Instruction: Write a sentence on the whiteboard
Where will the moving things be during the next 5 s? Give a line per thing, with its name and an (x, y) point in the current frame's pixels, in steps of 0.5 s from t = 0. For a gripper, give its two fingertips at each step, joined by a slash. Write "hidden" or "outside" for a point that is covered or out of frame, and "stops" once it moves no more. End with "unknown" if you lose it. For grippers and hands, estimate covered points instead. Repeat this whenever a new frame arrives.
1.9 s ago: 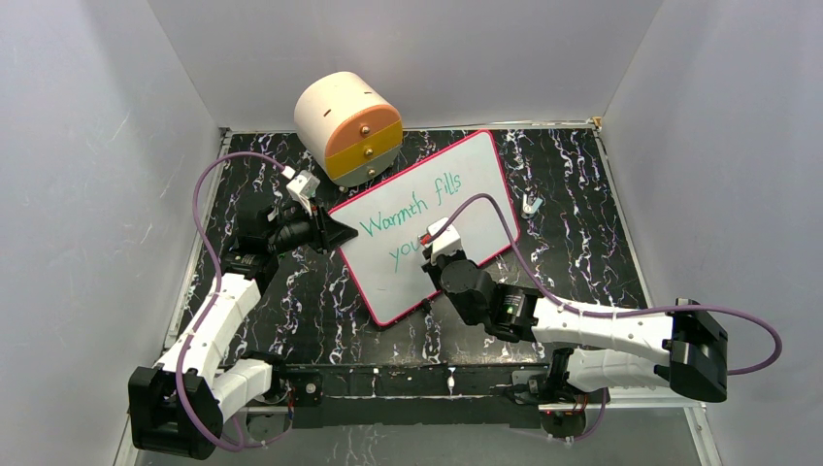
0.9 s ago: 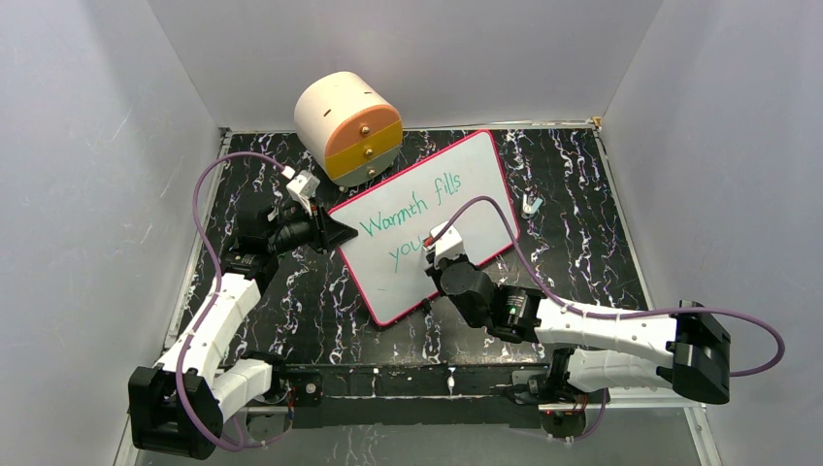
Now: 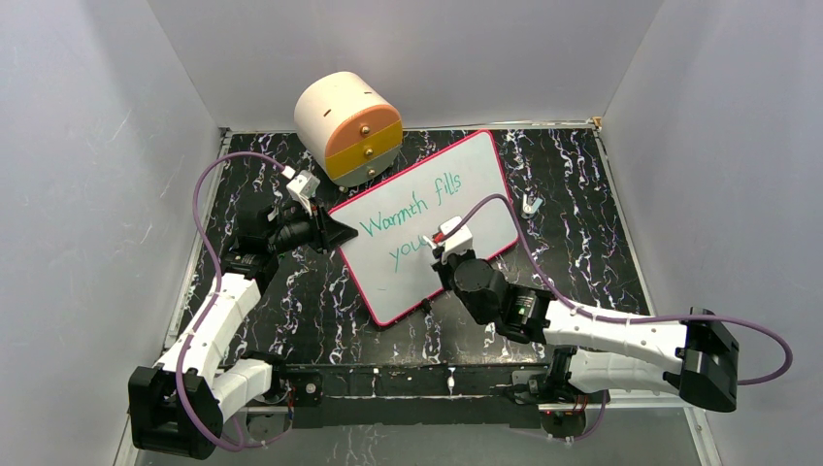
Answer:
white marker pen: (437, 251) (437, 247) (440, 252) (441, 255) (441, 252) (441, 248) (445, 245) (461, 242) stops
robot's right gripper: (436, 249)/(438, 247) (436, 244)/(438, 243) (438, 249)/(441, 247) (442, 253)/(444, 252) (440, 250)/(442, 249) (439, 244)/(441, 243) (444, 242)/(446, 241) (462, 238)/(464, 238) stops

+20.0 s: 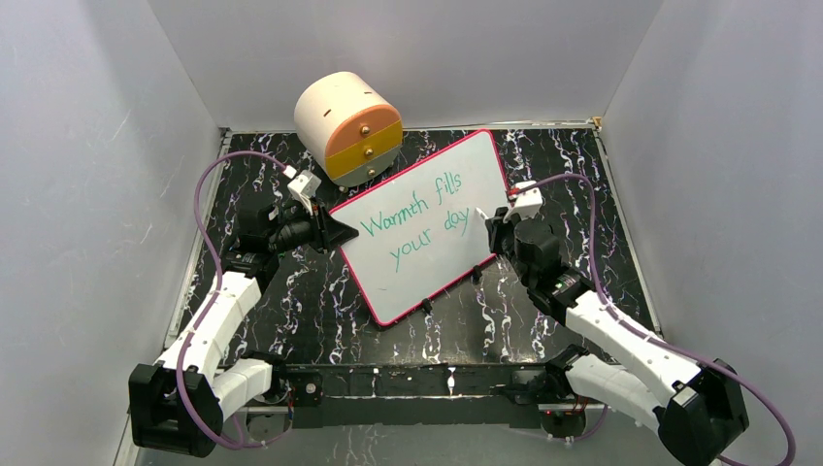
white marker pen: (490, 224) (490, 223) (504, 224) (516, 223) (520, 226) (518, 227) (517, 228) (517, 228) (517, 228) (503, 227) (481, 226)
green marker cap: hidden hidden hidden hidden (280, 250) (280, 250) (280, 250) (280, 250) (279, 250) (281, 243) (285, 231)
robot's left gripper: (354, 230)/(357, 232) (354, 231)/(357, 233) (354, 230)/(357, 232) (325, 221)/(344, 225) (277, 228)/(314, 221) (260, 221)/(297, 211) (260, 244)/(286, 235) (264, 256)/(279, 251) (271, 248)/(281, 244) (278, 245)/(281, 243) (282, 237)/(285, 235)
robot's right gripper: (490, 219)/(492, 219) (488, 219)/(491, 218) (506, 220)/(509, 220) (518, 222)/(521, 221) (522, 225)/(524, 225) (519, 227)/(522, 227) (519, 228)/(521, 228) (519, 228)/(522, 228) (519, 228)/(521, 228) (516, 229)/(518, 229) (489, 231)/(491, 230)

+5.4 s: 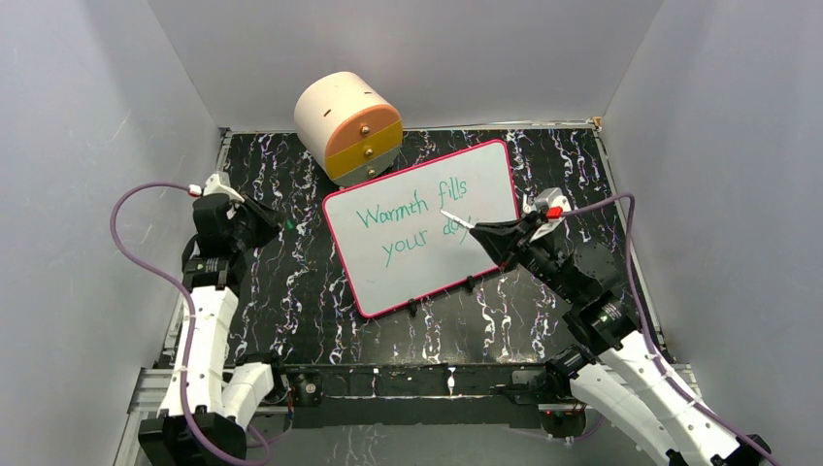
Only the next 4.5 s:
white marker pen: (465, 225) (445, 222) (402, 233) (402, 221) (400, 217) stops
green marker cap: (288, 223) (323, 207) (349, 192) (367, 192) (371, 191) stops
robot's left gripper: (283, 215)/(285, 213) (319, 197)/(320, 195) (341, 180)/(342, 178) (360, 182)/(361, 180) (364, 181)/(364, 179) stops
robot's right gripper: (472, 225)/(474, 224) (452, 221)/(454, 220) (408, 236)/(410, 233) (409, 224)/(411, 222) stops

